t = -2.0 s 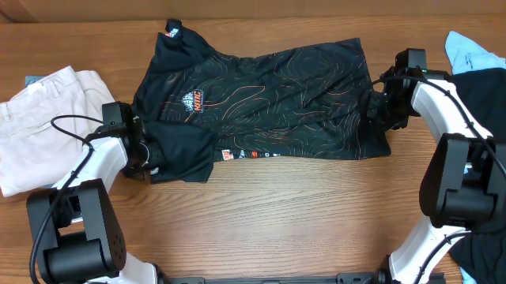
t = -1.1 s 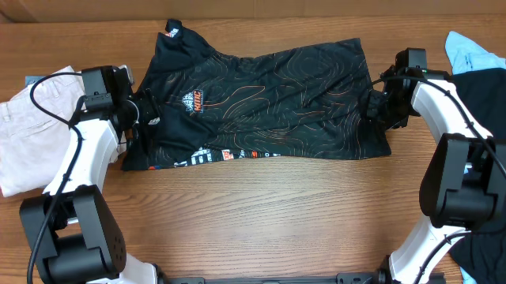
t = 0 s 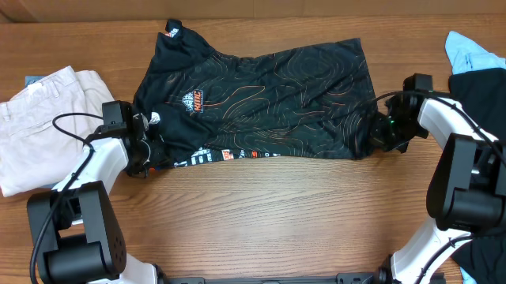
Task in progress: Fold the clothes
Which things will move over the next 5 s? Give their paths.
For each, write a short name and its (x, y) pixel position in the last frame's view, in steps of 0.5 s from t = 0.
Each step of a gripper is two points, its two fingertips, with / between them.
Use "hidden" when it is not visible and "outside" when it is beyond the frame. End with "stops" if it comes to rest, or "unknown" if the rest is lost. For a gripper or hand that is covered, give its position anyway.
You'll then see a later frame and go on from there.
black printed cycling jersey: (256, 106) (264, 119) (270, 134) (271, 144) stops
robot's left gripper: (151, 161)/(167, 153) (154, 162)/(170, 154) (154, 181)/(171, 172) (147, 210)/(167, 198) (126, 139)/(155, 128) (144, 75)/(172, 72) (170, 80)/(189, 79) (177, 87)/(178, 87) (181, 90)/(181, 90) stops
robot's right gripper: (367, 144)/(368, 145) (395, 174)/(395, 174) (399, 181)/(399, 181) (402, 184)/(405, 186) (407, 146)/(419, 153) (398, 122)/(412, 130) (397, 122)/(412, 130) (390, 93)/(409, 99) (373, 67)/(394, 70) (366, 80)/(385, 83) (372, 79)/(373, 80)

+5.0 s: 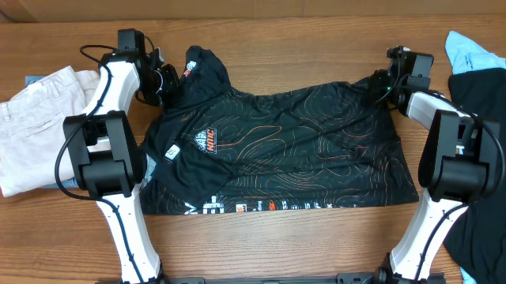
black printed cycling jersey: (272, 148) (272, 147) (274, 158) (276, 168) (277, 173) stops
robot's left gripper: (182, 91)/(182, 91) (178, 79)/(178, 79) (153, 90)/(153, 90) (151, 129)/(151, 129) (163, 175)/(163, 175) (148, 189)/(159, 187) (168, 166)/(186, 162) (203, 150)/(221, 147) (200, 154)/(216, 151) (207, 155)/(208, 155) (211, 162)/(211, 162)
robot's right gripper: (373, 80)/(373, 80) (388, 78)/(388, 78) (412, 104)/(412, 104) (418, 135)/(418, 135) (412, 150)/(412, 150) (407, 163)/(409, 164) (405, 161)/(413, 165) stops

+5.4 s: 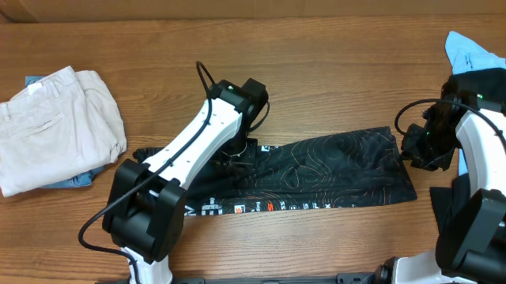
black printed cycling jersey: (278, 174) (278, 174) (278, 174) (278, 174) (278, 174) (278, 174) (278, 174) (278, 174) (278, 174) (277, 166) (271, 163)
robot's left gripper: (228, 171)/(237, 172) (221, 163)/(235, 165) (234, 163)/(249, 165) (240, 167)/(250, 169) (239, 179)/(239, 179) (250, 185)/(262, 188) (219, 163)/(232, 164) (192, 161)/(204, 159) (188, 181)/(201, 178) (190, 151)/(203, 149) (176, 144)/(198, 140)
robot's right gripper: (400, 159)/(411, 164) (399, 159)/(412, 165) (399, 159)/(412, 165) (399, 159)/(412, 165) (399, 158)/(412, 165) (398, 158)/(412, 165) (389, 154)/(418, 169) (387, 151)/(421, 165) (385, 154)/(419, 168) (385, 154)/(419, 167) (381, 150)/(415, 162)

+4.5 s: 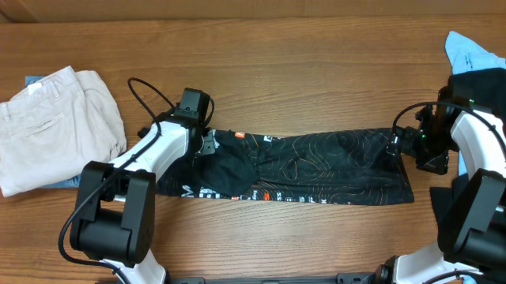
black printed cycling jersey: (277, 166) (271, 163) (271, 163) (271, 163) (280, 160) (284, 157) (263, 158) (258, 158) stops
robot's left gripper: (190, 151)/(203, 149) (176, 144)/(198, 140) (183, 146)/(205, 141) (184, 148)/(206, 142) (184, 126)/(206, 120) (184, 129)/(205, 123) stops
robot's right gripper: (385, 154)/(419, 167) (381, 150)/(415, 162) (374, 156)/(404, 164) (367, 168)/(381, 171) (397, 156)/(397, 157) (368, 135)/(369, 135) (308, 147)/(309, 147) (281, 154)/(283, 154) (284, 151)/(292, 150) (293, 139)/(301, 138) (257, 133)/(264, 132)

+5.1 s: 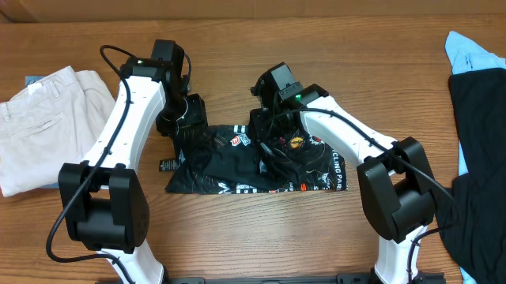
black printed cycling jersey: (257, 158) (257, 158) (257, 158) (257, 158) (257, 158) (257, 158) (257, 159) (257, 159) (250, 158) (214, 156) (217, 159)
robot's left gripper: (183, 131)/(205, 125) (183, 131)/(205, 125) (182, 132)/(205, 126) (182, 133)/(205, 127) (182, 134)/(204, 128) (175, 139)/(204, 133) (173, 161)/(203, 158) (177, 161)/(203, 158) (194, 158)/(195, 158) (142, 132)/(142, 131) (206, 138)/(206, 138)
robot's right gripper: (250, 133)/(258, 132) (304, 137)/(315, 136) (308, 166)/(319, 166) (263, 174)/(272, 173) (265, 164)/(279, 161) (262, 154)/(281, 149) (286, 134)/(308, 130) (286, 135)/(309, 132) (287, 135)/(309, 132) (315, 126)/(338, 127) (316, 126)/(339, 127)

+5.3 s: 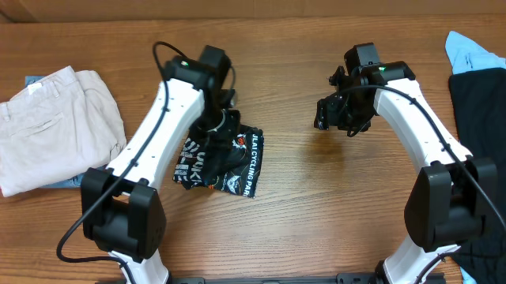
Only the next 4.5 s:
black printed cycling jersey: (219, 160) (220, 159) (221, 155) (220, 157) (220, 159) (221, 169) stops
robot's left gripper: (228, 145)/(228, 145) (235, 139)/(239, 138) (232, 126)/(245, 126) (199, 120)/(209, 119) (191, 138)/(197, 137) (182, 164)/(188, 163) (182, 145)/(193, 142) (184, 150)/(195, 147) stops
robot's right gripper: (316, 127)/(339, 128) (316, 128)/(340, 129) (313, 130)/(336, 131) (266, 155)/(284, 146) (232, 166)/(237, 158) (238, 176)/(243, 169) (237, 179)/(243, 167) (225, 187)/(231, 172) (235, 179)/(235, 179) (254, 170)/(254, 169)

